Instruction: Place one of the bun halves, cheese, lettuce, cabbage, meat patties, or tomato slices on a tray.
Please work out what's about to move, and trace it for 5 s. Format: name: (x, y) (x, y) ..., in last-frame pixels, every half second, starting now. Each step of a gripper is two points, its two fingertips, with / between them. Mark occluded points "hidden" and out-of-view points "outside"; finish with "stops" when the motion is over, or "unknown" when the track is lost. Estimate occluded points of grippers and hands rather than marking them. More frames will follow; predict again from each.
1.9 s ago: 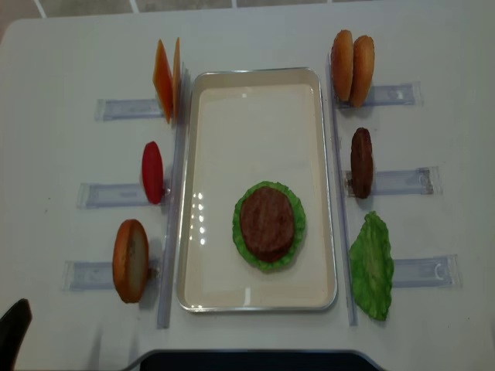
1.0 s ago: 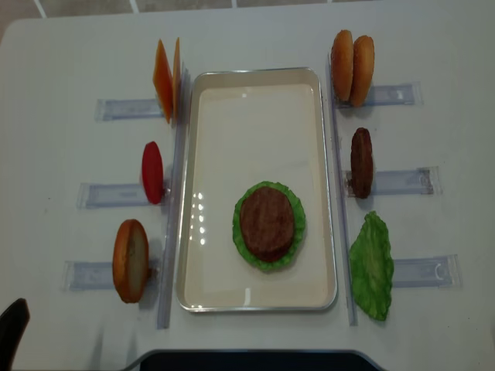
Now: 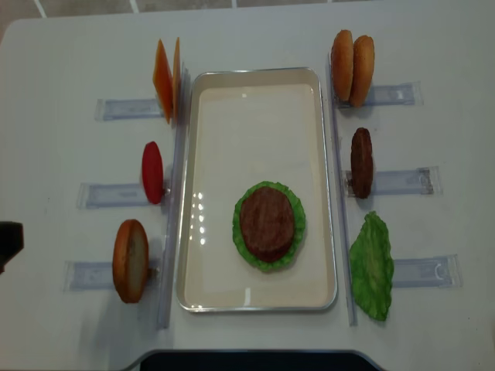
black robot gripper: (0, 226)/(22, 229) (5, 172)/(38, 175) (22, 120)/(57, 121) (43, 69)/(77, 67) (63, 28)/(96, 25) (77, 34)/(109, 31) (92, 41)/(123, 36) (128, 39)/(158, 35) (161, 37)/(191, 34) (161, 42)/(191, 39) (163, 58)/(193, 57)

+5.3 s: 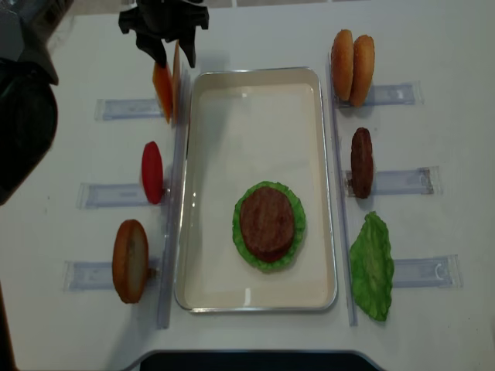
orange cheese slice: (176, 81) (176, 81) (176, 81) (175, 82) (174, 77) (171, 59) (172, 39) (190, 34) (225, 41) (255, 60) (248, 96)
black robot gripper: (164, 67)/(193, 67) (168, 74)/(191, 75) (171, 79)/(188, 79) (173, 78)/(184, 79) (173, 70)/(179, 72) (170, 49)/(174, 50) (170, 27)/(174, 29) (187, 24)/(192, 26) (222, 32)/(227, 33) (253, 52)/(258, 54) (247, 88)/(251, 90)

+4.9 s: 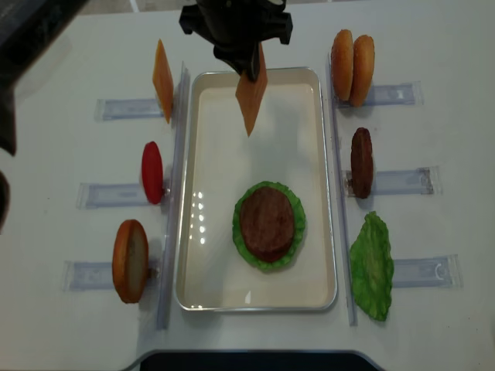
orange cheese slice: (251, 87) (234, 142) (251, 182) (264, 208) (273, 210) (274, 212) (272, 214) (268, 215) (267, 219) (265, 224) (265, 224)
black robot gripper: (250, 80)/(254, 81) (231, 134)/(236, 135) (246, 175)/(251, 176) (258, 202)/(263, 202) (267, 205)/(272, 205) (269, 207)/(274, 207) (262, 210)/(278, 208) (250, 213)/(281, 208) (238, 211)/(269, 207) (217, 200)/(249, 200) (184, 175)/(219, 182)

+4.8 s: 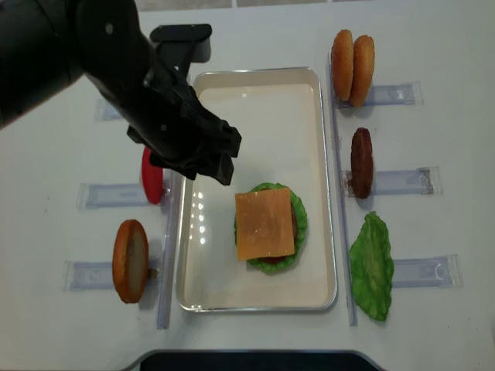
black robot gripper: (193, 179)/(228, 185) (164, 167)/(201, 177) (156, 162)/(193, 169) (101, 136)/(136, 134) (62, 132)/(96, 128) (33, 136)/(69, 134) (18, 174)/(47, 173) (2, 223)/(20, 223) (0, 268)/(19, 269) (0, 308)/(21, 309) (0, 305)/(17, 305)

